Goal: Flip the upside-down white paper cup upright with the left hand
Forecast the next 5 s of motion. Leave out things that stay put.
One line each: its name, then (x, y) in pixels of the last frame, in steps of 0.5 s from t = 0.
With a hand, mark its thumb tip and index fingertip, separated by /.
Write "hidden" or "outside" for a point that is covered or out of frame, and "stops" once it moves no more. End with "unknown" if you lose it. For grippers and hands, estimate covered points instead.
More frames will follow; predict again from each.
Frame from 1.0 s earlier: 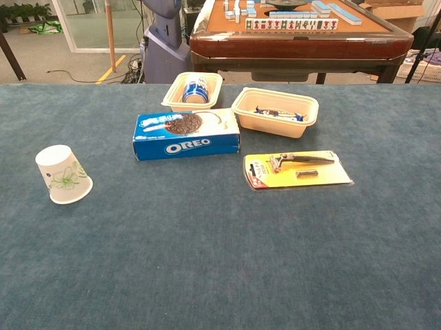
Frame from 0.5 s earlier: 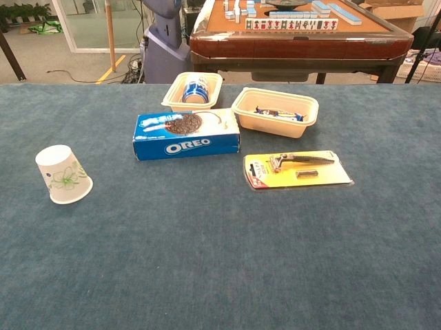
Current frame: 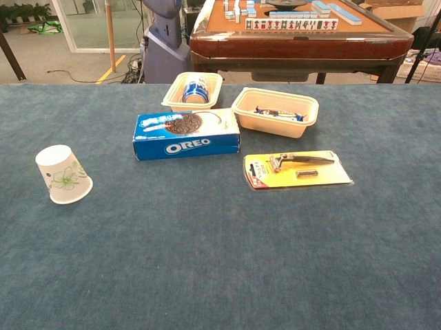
white paper cup: (64, 175) (64, 175) (64, 175) (64, 175) (73, 171) (114, 157) (109, 170) (90, 172) stops
five-fingered robot hand: outside (15, 165)/(51, 128) (41, 177)/(75, 140) (48, 179)/(75, 151) (59, 175)/(79, 149) (100, 162)/(112, 135) (97, 181)/(110, 151) (69, 182)/(99, 139) (79, 186)/(110, 146) (94, 186)/(118, 157) (90, 185)/(111, 155)

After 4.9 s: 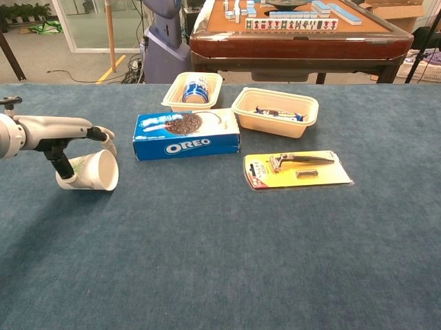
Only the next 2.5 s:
white paper cup: (89, 171) (88, 171) (111, 150) (119, 160) (114, 166) (101, 170)
five-fingered robot hand: (90, 184)/(114, 155) (90, 184)/(102, 152) (112, 162)/(120, 129) (118, 170)/(128, 139) (112, 180)/(129, 144) (94, 178)/(117, 133)

